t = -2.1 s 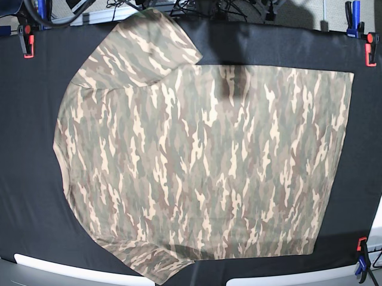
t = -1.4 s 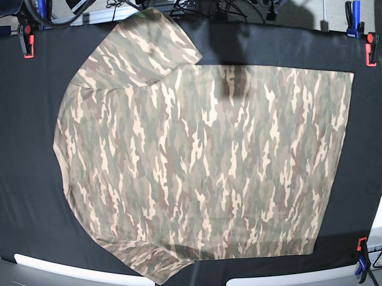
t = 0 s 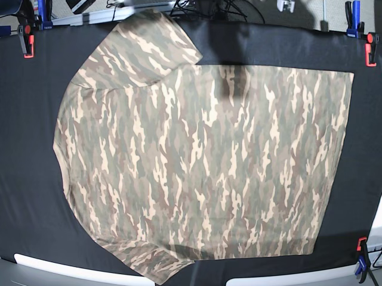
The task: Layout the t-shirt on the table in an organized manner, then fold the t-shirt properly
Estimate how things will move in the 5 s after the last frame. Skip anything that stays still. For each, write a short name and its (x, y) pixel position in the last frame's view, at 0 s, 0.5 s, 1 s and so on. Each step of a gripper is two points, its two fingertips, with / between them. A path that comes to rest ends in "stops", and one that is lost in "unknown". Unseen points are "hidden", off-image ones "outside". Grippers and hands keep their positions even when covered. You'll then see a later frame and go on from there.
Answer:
robot's left gripper: outside (304, 4)/outside (329, 59)/(320, 49) (350, 74)/(344, 63) (342, 76)/(337, 66) (344, 83)/(339, 72) (339, 76)/(339, 75) stops
robot's right gripper: outside outside (66, 50)/(60, 54) (55, 57)/(49, 60) (53, 62)/(48, 65) (54, 62)/(48, 65) (56, 65)/(38, 77) (76, 62)/(64, 78) (89, 56)/(81, 72) (102, 65)/(98, 80) (105, 78)/(105, 79)

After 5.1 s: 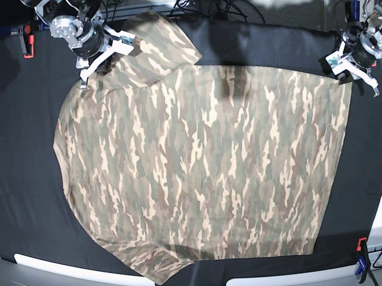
camouflage t-shirt: (196, 155) (196, 147) (194, 145) (192, 143) (193, 153) (193, 157) stops
robot's left gripper: (338, 75)/(338, 75) (336, 51)/(335, 51) (331, 23)/(331, 23) (354, 78)/(354, 77) (349, 99)/(348, 98) (341, 114)/(341, 113) (341, 121)/(341, 121) stops
robot's right gripper: (104, 78)/(104, 79) (88, 72)/(88, 73) (75, 43)/(75, 43) (64, 96)/(63, 96) (59, 129)/(59, 130) (59, 142)/(58, 142) (65, 148)/(64, 148) (62, 171)/(62, 171) (86, 156)/(76, 163) (89, 140)/(80, 147) (99, 139)/(91, 145)

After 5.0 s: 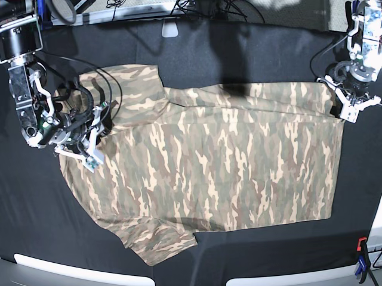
camouflage t-shirt: (194, 159) (194, 159) (194, 160) (198, 167) stops
robot's left gripper: (342, 118)/(341, 118) (341, 118)/(341, 118) (341, 119)/(341, 118) (342, 129)/(342, 129) (348, 135)/(339, 131) (344, 118)/(335, 107) (332, 86)/(326, 74) (341, 93)/(335, 83) (336, 86)/(336, 85) stops
robot's right gripper: (99, 139)/(91, 145) (93, 135)/(84, 140) (88, 146)/(88, 146) (83, 177)/(83, 178) (87, 166)/(79, 170) (85, 169)/(75, 177) (87, 161)/(76, 169) (85, 159)/(75, 168) (83, 137)/(74, 146) (68, 113)/(62, 125) (66, 113)/(61, 124)

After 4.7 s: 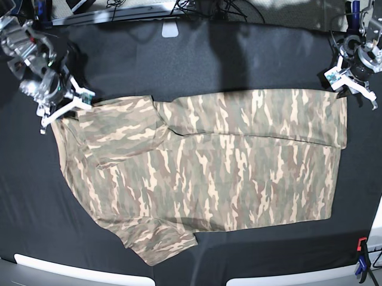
camouflage t-shirt: (199, 167) (199, 167) (199, 164) (200, 160) (201, 155) (202, 152) (202, 152) (201, 152) (198, 148) (191, 132) (189, 119)
robot's left gripper: (337, 86)/(336, 85) (336, 86)/(336, 85) (336, 86)/(336, 85) (333, 81)/(332, 80) (338, 60)/(337, 59) (338, 66)/(337, 65) (336, 68)/(335, 67) (336, 69)/(336, 69) (336, 69)/(336, 68) (336, 58)/(335, 57) (340, 40)/(339, 39)
robot's right gripper: (67, 112)/(62, 123) (65, 113)/(60, 124) (65, 119)/(60, 130) (50, 123)/(50, 124) (47, 88)/(47, 89) (66, 104)/(57, 118) (66, 105)/(59, 119) (78, 124)/(71, 137) (73, 130)/(72, 131) (50, 99)/(49, 101) (56, 73)/(56, 75)

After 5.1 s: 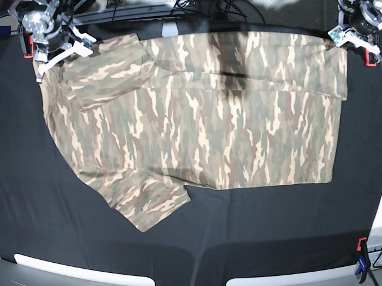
robot's left gripper: (340, 40)/(339, 39) (351, 48)/(343, 35) (360, 86)/(348, 69) (369, 140)/(354, 136) (345, 158)/(333, 160) (337, 171)/(325, 173) (314, 168)/(314, 168) stops
robot's right gripper: (55, 71)/(55, 73) (57, 68)/(51, 76) (50, 95)/(42, 103) (78, 144)/(68, 148) (90, 170)/(82, 172) (90, 171)/(82, 173) (91, 187)/(83, 189) (96, 202)/(85, 202) (85, 179)/(74, 180) (65, 181)/(55, 181) (81, 170)/(71, 170)

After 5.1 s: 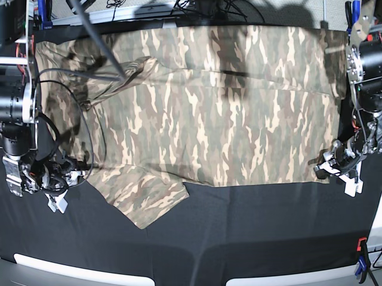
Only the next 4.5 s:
camouflage t-shirt: (187, 111) (187, 111) (188, 115) (189, 118) (189, 106) (187, 91) (186, 86) stops
robot's left gripper: (313, 168)/(313, 168) (308, 170)/(308, 170) (308, 180)/(307, 180) (329, 186)/(329, 186) (339, 165)/(339, 165) (348, 132)/(348, 132) (355, 114)/(340, 116) (360, 140)/(343, 140) (345, 138)/(328, 137) (344, 139)/(327, 138)
robot's right gripper: (83, 170)/(73, 170) (85, 172)/(84, 172) (74, 191)/(73, 191) (64, 167)/(64, 167) (44, 149)/(44, 149) (33, 121)/(33, 121) (41, 102)/(28, 104) (70, 154)/(57, 157) (106, 181)/(93, 182) (116, 159)/(103, 161)

